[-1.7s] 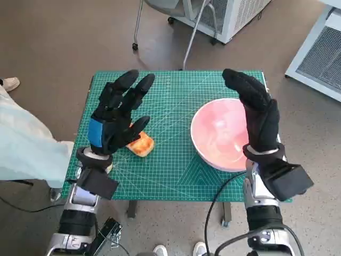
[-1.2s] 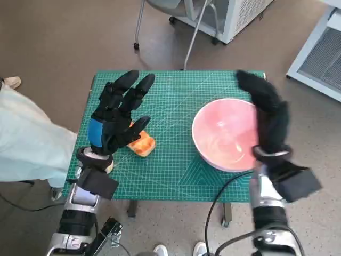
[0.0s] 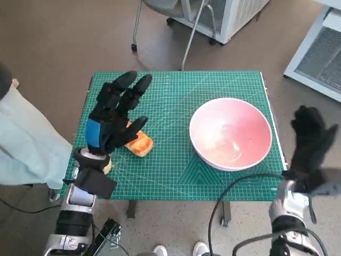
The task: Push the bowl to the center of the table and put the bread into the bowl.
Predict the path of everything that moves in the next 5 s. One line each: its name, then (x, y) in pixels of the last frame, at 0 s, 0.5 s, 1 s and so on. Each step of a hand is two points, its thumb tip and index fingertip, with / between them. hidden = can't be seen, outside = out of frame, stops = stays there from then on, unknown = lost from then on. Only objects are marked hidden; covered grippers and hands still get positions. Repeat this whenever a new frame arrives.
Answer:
pink bowl: (231, 134) (231, 134) (220, 127) (206, 123) (199, 123) (192, 122) (187, 122) stops
hand on the left: (146, 117)/(150, 76) (143, 116)/(147, 75) (139, 117)/(142, 73) (134, 121)/(133, 76) (132, 122)/(131, 79) (130, 124)/(129, 82) (127, 128)/(126, 86) (117, 143)/(127, 96) (117, 156)/(136, 115) (118, 157)/(141, 125) (119, 155)/(143, 127)
hand on the right: (337, 126)/(312, 108) (318, 118)/(294, 106) (303, 103)/(277, 92) (288, 91)/(263, 82) (281, 85)/(256, 77) (273, 78)/(249, 72) (271, 73)/(243, 64) (285, 73)/(241, 48) (285, 93)/(237, 62) (287, 101)/(239, 71) (287, 106)/(238, 75)

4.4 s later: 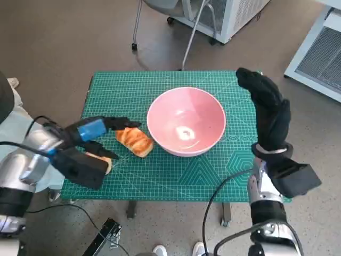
long bread roll: (136, 139) (136, 139) (136, 139) (136, 139) (136, 139) (136, 115) (136, 92) (141, 76) (162, 96) (184, 115) (192, 123)
hand on the left: (118, 157)/(141, 124) (119, 155)/(143, 127) (121, 153)/(146, 127) (128, 148)/(150, 130) (129, 149)/(150, 133) (131, 128)/(150, 108) (132, 107)/(151, 82) (137, 93)/(156, 65) (156, 110)/(177, 86) (176, 127)/(199, 106) (187, 135)/(212, 112)
hand on the right: (287, 100)/(239, 70) (287, 105)/(238, 74) (289, 108)/(239, 77) (288, 110)/(239, 80) (294, 113)/(244, 82) (294, 112)/(244, 83) (294, 112)/(243, 83) (296, 113)/(244, 84) (303, 117)/(251, 87) (310, 121)/(257, 90) (313, 123)/(259, 91)

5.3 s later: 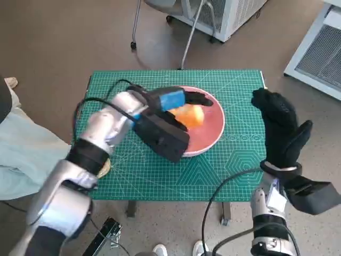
long bread roll: (184, 117) (188, 123) stops
round bread bun: (97, 163) (97, 163) (97, 163) (97, 163) (97, 163) (97, 163) (95, 159) (90, 159) (92, 161) (94, 124) (136, 108)
hand on the left: (187, 130)/(212, 103) (161, 115)/(186, 82) (105, 136)/(124, 99) (85, 167)/(103, 128) (87, 173)/(104, 134) (95, 173)/(111, 139) (94, 171)/(112, 142) (93, 169)/(107, 145) (93, 170)/(108, 154) (96, 139)/(110, 115) (136, 124)/(154, 105)
hand on the right: (310, 122)/(256, 91) (303, 122)/(250, 92) (302, 120)/(248, 91) (293, 119)/(240, 92) (294, 117)/(240, 91) (296, 116)/(241, 90) (297, 118)/(243, 91) stops

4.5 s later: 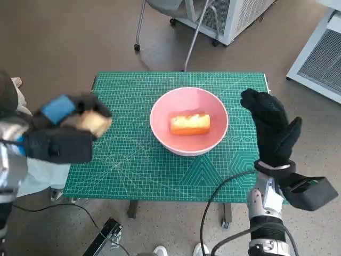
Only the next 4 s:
round bread bun: (94, 124) (136, 108) (178, 92) (199, 113) (202, 117) (194, 134) (187, 138) stops
hand on the left: (96, 139)/(110, 115) (136, 124)/(154, 105) (176, 109)/(198, 95) (198, 129)/(218, 115) (200, 131)/(221, 115) (201, 131)/(221, 99) (193, 119)/(210, 77) (171, 105)/(183, 63) (159, 102)/(168, 57)
hand on the right: (299, 118)/(245, 91) (300, 118)/(245, 91) (300, 117)/(246, 90) (303, 118)/(248, 90) (304, 119)/(249, 91) (307, 113)/(251, 84) (316, 101)/(256, 70) (323, 88)/(261, 53) (319, 80)/(257, 46)

